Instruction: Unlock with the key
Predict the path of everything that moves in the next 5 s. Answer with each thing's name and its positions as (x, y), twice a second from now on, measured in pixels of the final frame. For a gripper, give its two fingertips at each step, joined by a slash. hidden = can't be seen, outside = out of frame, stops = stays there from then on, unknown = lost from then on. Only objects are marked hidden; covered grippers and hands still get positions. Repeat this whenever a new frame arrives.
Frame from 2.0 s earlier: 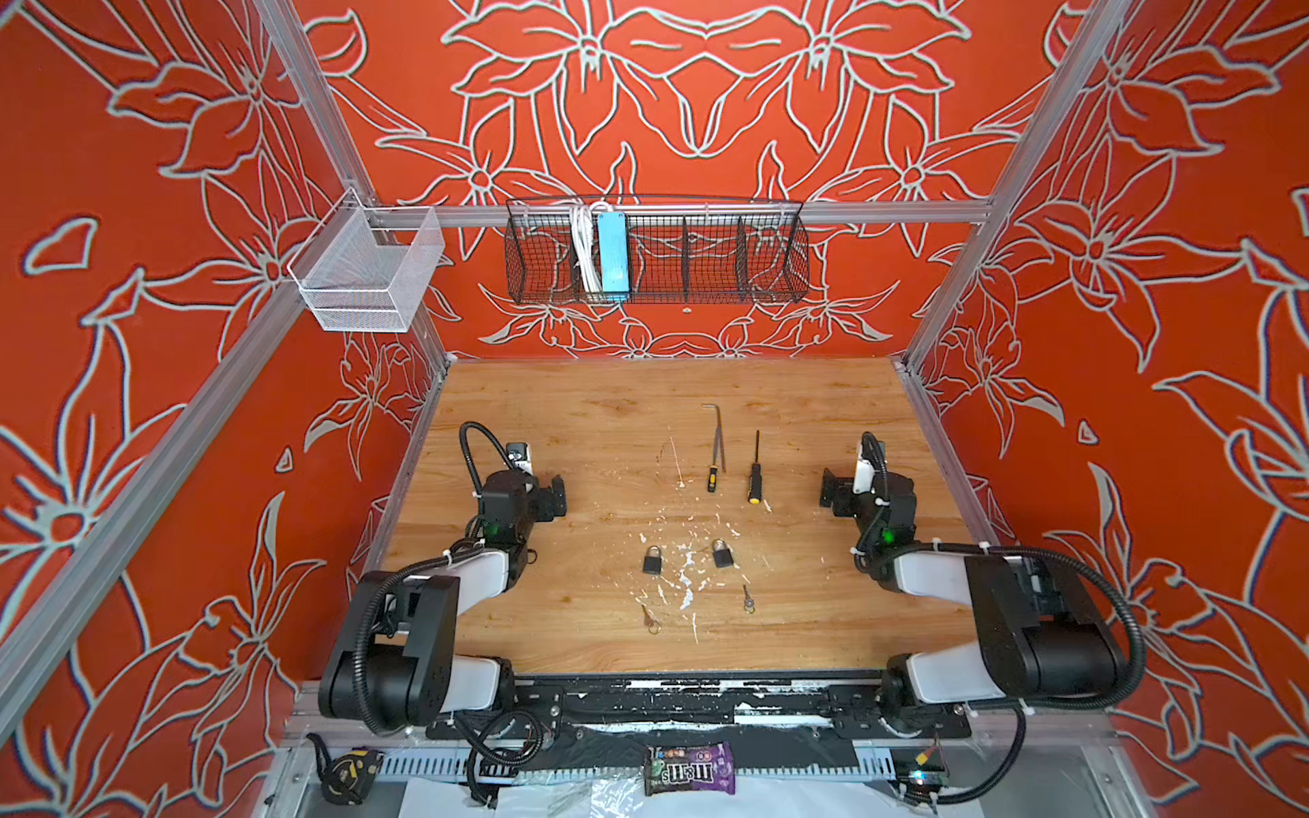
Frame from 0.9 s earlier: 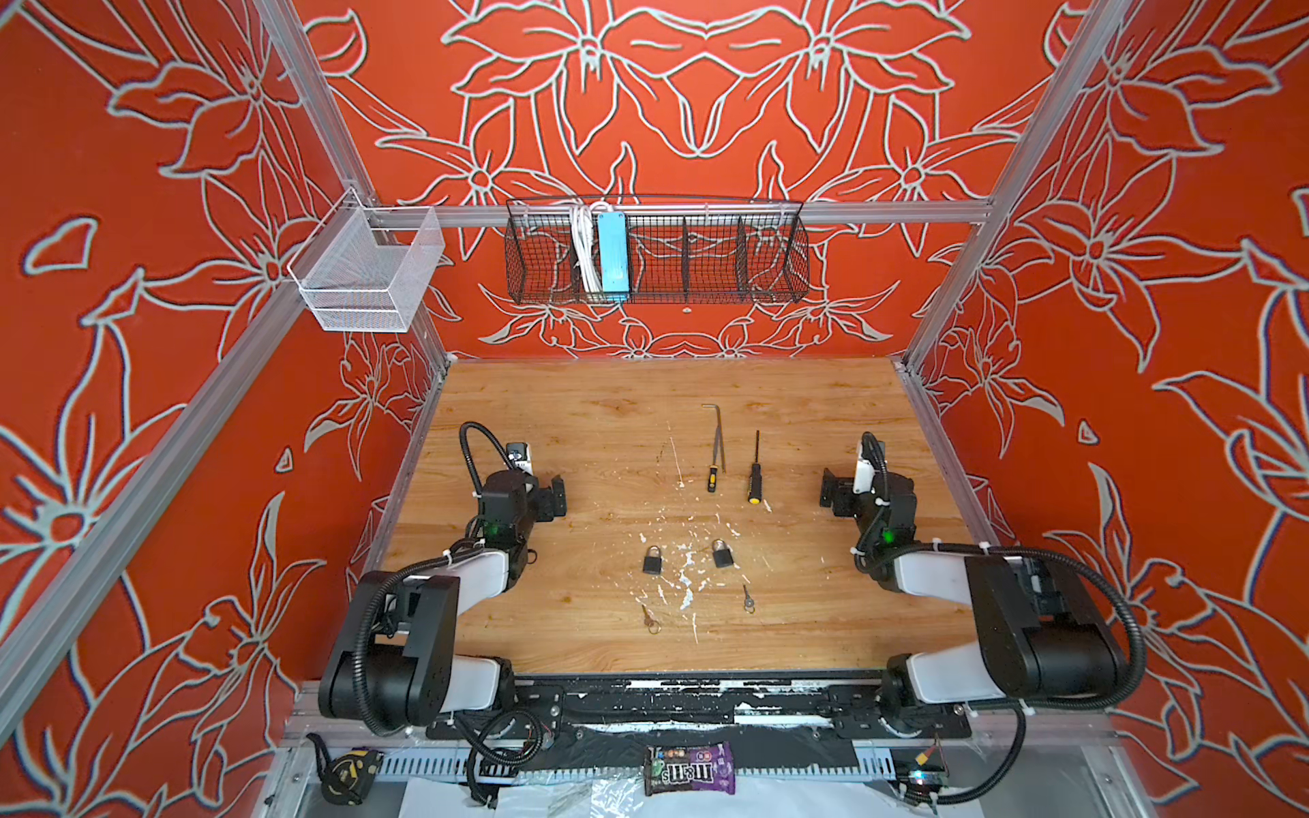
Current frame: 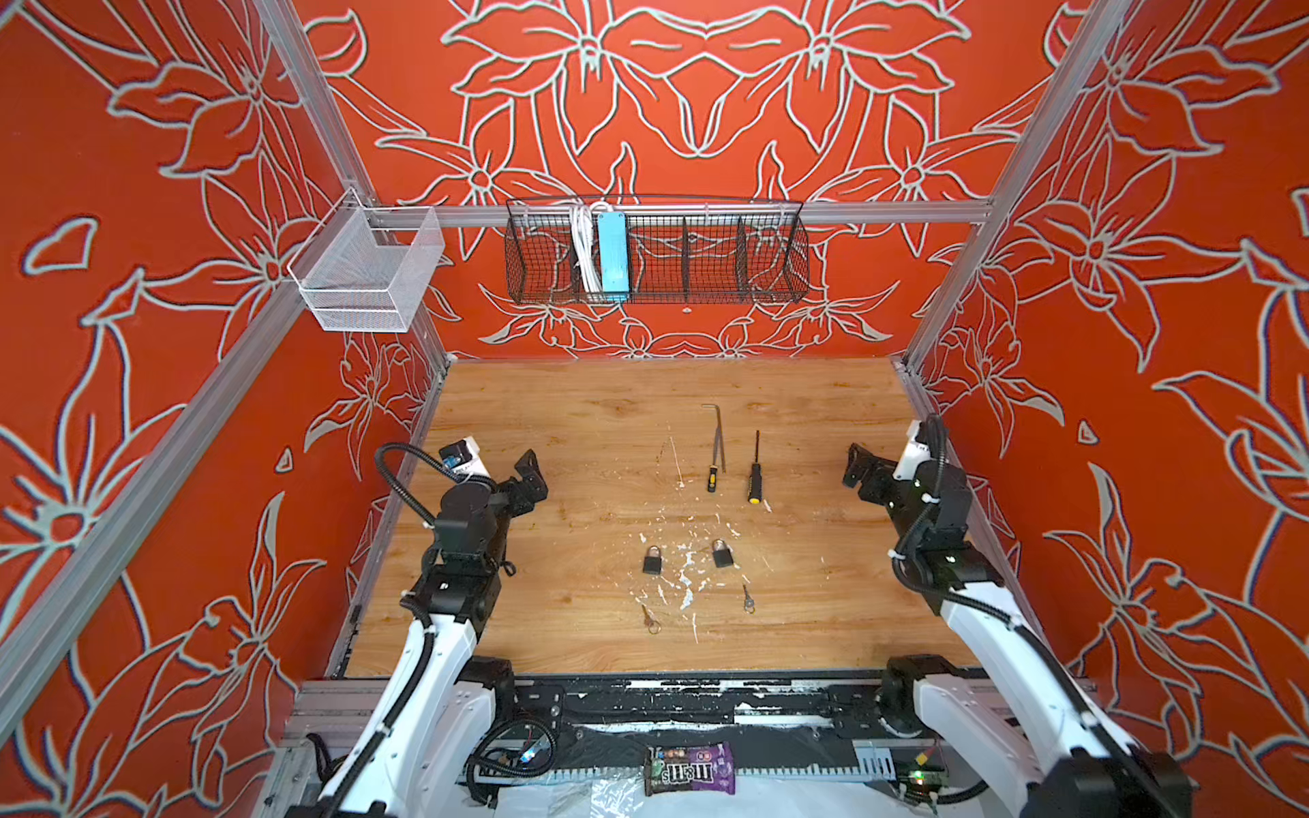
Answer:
robot's left gripper: (483, 471)/(531, 453) (492, 480)/(533, 453) (557, 514)/(597, 492) (613, 545)/(656, 531) (617, 556)/(658, 539) (621, 558)/(663, 540) (624, 561)/(666, 544) (627, 559)/(670, 542) (629, 555)/(671, 537) (634, 543)/(674, 523) (675, 538)/(711, 522)
robot's right gripper: (853, 446)/(903, 459) (839, 477)/(884, 496) (785, 526)/(829, 531) (753, 594)/(791, 587) (741, 617)/(765, 609) (740, 612)/(758, 605) (744, 607)/(755, 602) (749, 604)/(751, 603) (748, 599)/(749, 599) (738, 571)/(738, 570) (726, 562)/(726, 562)

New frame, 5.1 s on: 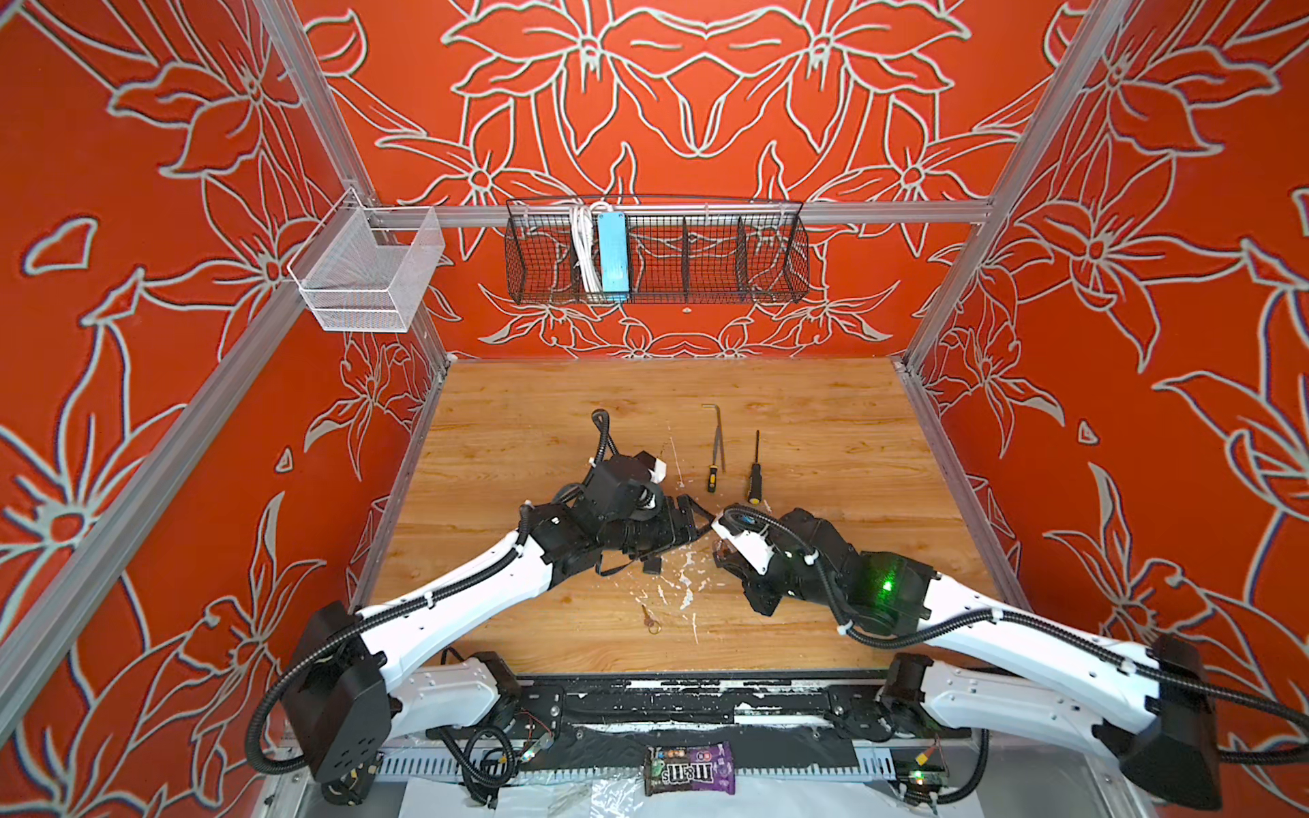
small silver key with ring: hidden hidden hidden hidden (732, 519) (740, 481) (739, 477) (739, 473) (740, 469) (744, 472) (740, 483)
robot's left gripper: (682, 537)/(715, 523) (713, 534)/(732, 527) (724, 536)/(726, 535) (721, 528)/(722, 528) (731, 473)/(732, 473) (751, 457)/(752, 457) (755, 451)/(756, 452) (758, 448)/(759, 448) (756, 445)/(757, 446) (746, 448)/(762, 452) (711, 451)/(737, 450)
robot's right gripper: (722, 564)/(723, 564) (715, 563)/(715, 562) (717, 559)/(717, 558) (714, 567)/(728, 542) (735, 522)/(751, 510) (740, 483)/(746, 481) (740, 478)/(742, 478) (741, 475)/(742, 475) (741, 471)/(741, 471) (744, 478)/(744, 478) (745, 491)/(746, 491)

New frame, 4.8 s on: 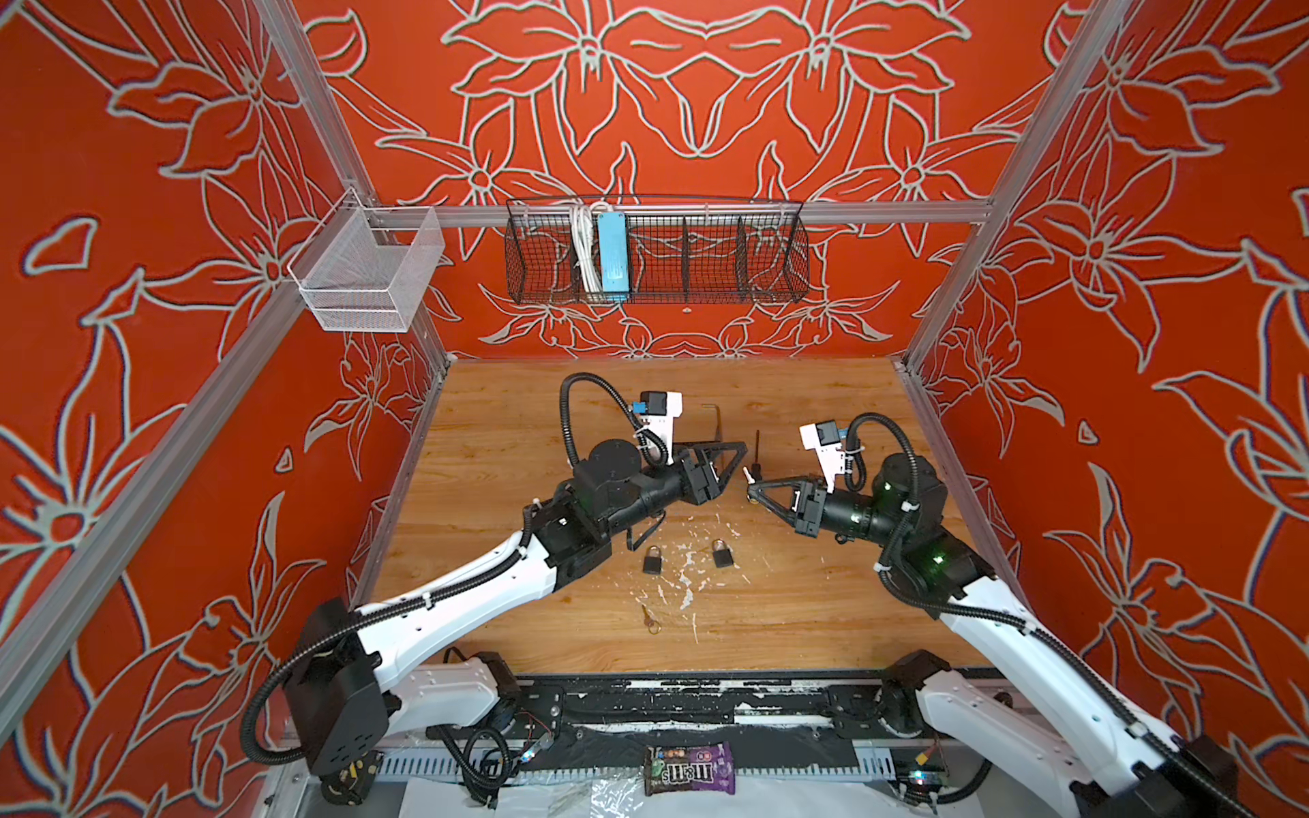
small silver key with ring: (749, 479) (726, 491) (720, 487) hidden hidden hidden (734, 476) (729, 465) (731, 461) (734, 460) (750, 474)
robot's left gripper: (722, 446)/(745, 448) (704, 453)/(730, 446) (697, 469)/(717, 454) (708, 469)/(717, 460) (713, 463)/(714, 462) (709, 456)/(710, 455) (706, 445)/(707, 444) (738, 442)/(739, 442) (745, 438)/(746, 438) (746, 438)/(747, 438) (724, 439)/(747, 437)
robot's right gripper: (749, 489)/(749, 489) (728, 497)/(729, 496) (721, 491)/(722, 490) (714, 482)/(716, 481) (712, 480)/(713, 479) (702, 488)/(721, 465) (733, 480)/(751, 466) (734, 469)/(739, 469) (733, 466)/(734, 466) (735, 464)/(735, 464) (756, 474)/(756, 474)

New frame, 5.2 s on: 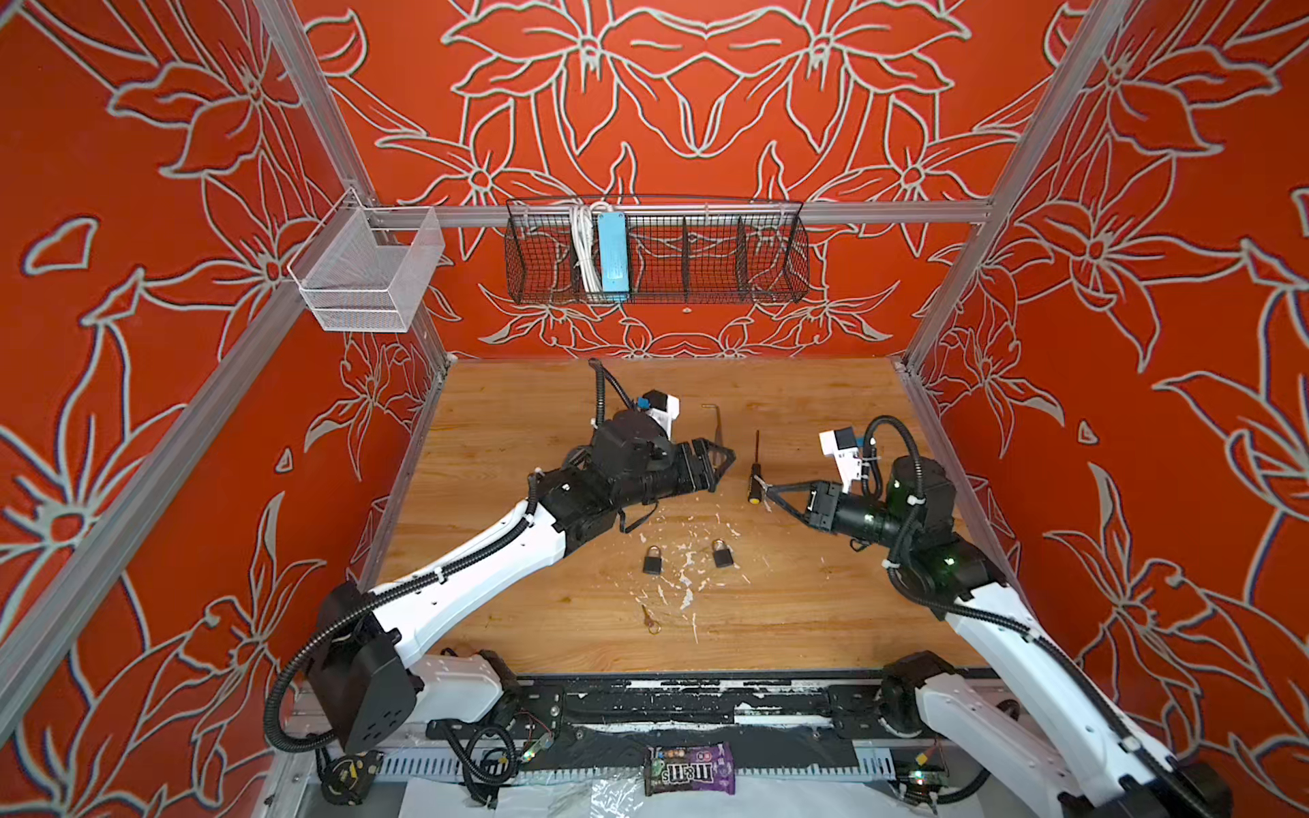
small silver key with ring: (761, 483) (775, 530) (781, 544) (785, 544) (785, 544) (783, 544) (783, 546) (782, 546) (775, 548) (753, 550) (726, 536)
robot's left gripper: (703, 466)/(734, 457) (691, 535)/(734, 525) (708, 545)/(751, 539) (700, 555)/(740, 552) (696, 561)/(731, 560) (709, 559)/(738, 560) (713, 560)/(735, 560) (716, 560)/(732, 560) (695, 561)/(711, 558) (703, 537)/(716, 527) (702, 523)/(712, 510)
robot's right gripper: (768, 492)/(769, 492) (783, 549)/(783, 549) (789, 549)/(789, 549) (792, 550)/(792, 550) (790, 550)/(790, 551) (790, 551)/(790, 551) (789, 552)/(789, 552) (787, 550)/(788, 551) (784, 556)/(785, 556) (758, 558)/(759, 558) (731, 544)/(732, 544)

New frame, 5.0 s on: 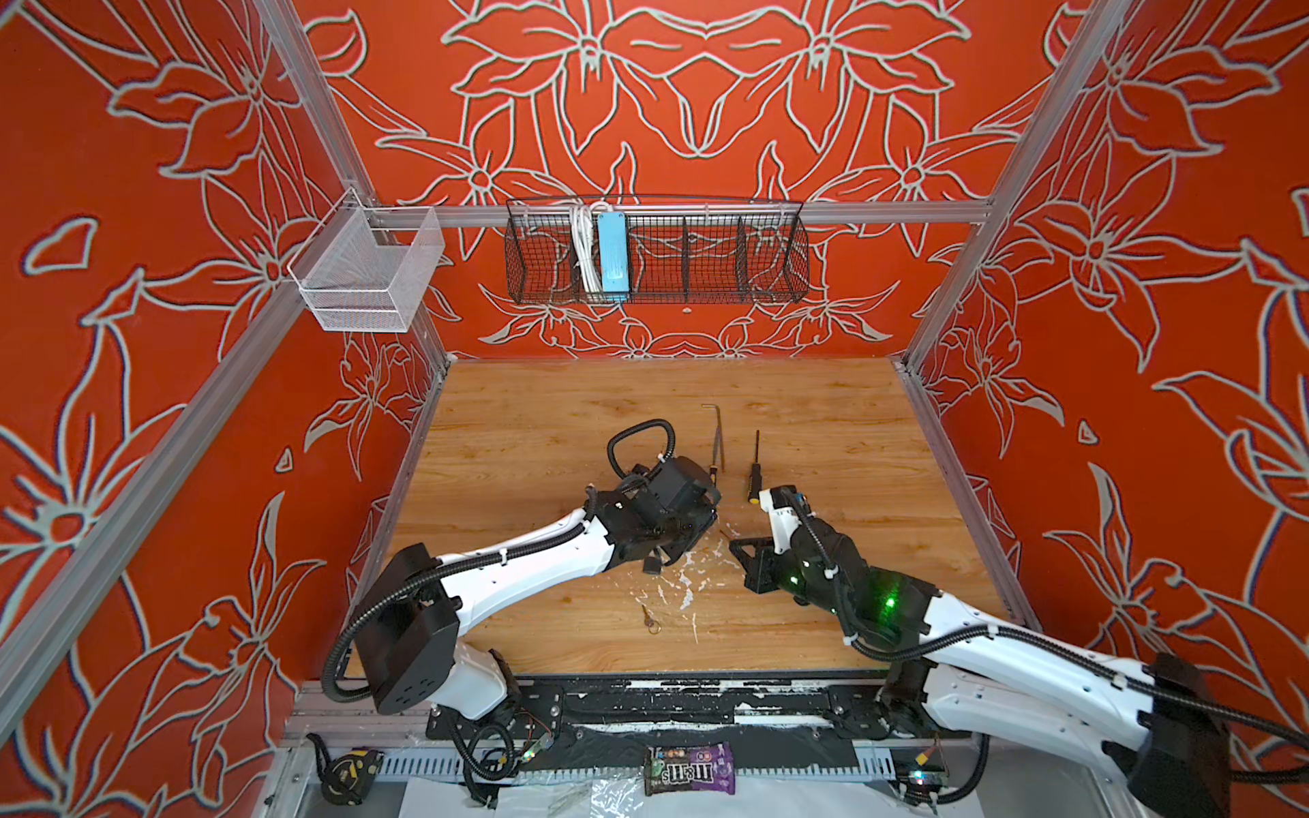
small silver key with ring: (726, 536) (719, 527) (717, 522) (716, 520) (715, 517) (714, 512) (712, 508) (713, 506) (716, 505) (712, 501) (706, 497)
robot's left gripper: (702, 523)/(712, 510) (700, 520)/(710, 506) (702, 518)/(711, 504) (702, 518)/(711, 504) (705, 515)/(714, 501) (703, 512)/(712, 498) (699, 509)/(707, 495) (704, 505)/(711, 490) (704, 503)/(711, 489) (697, 501)/(705, 487) (690, 496)/(698, 482)
robot's right gripper: (731, 544)/(732, 544) (721, 533)/(722, 533) (720, 530)/(721, 530) (719, 529)/(720, 529) (723, 523)/(723, 523) (720, 518)/(721, 518) (715, 516)/(716, 516) (722, 509)/(723, 509) (724, 509)/(724, 509) (714, 508)/(715, 508) (711, 501)/(712, 501)

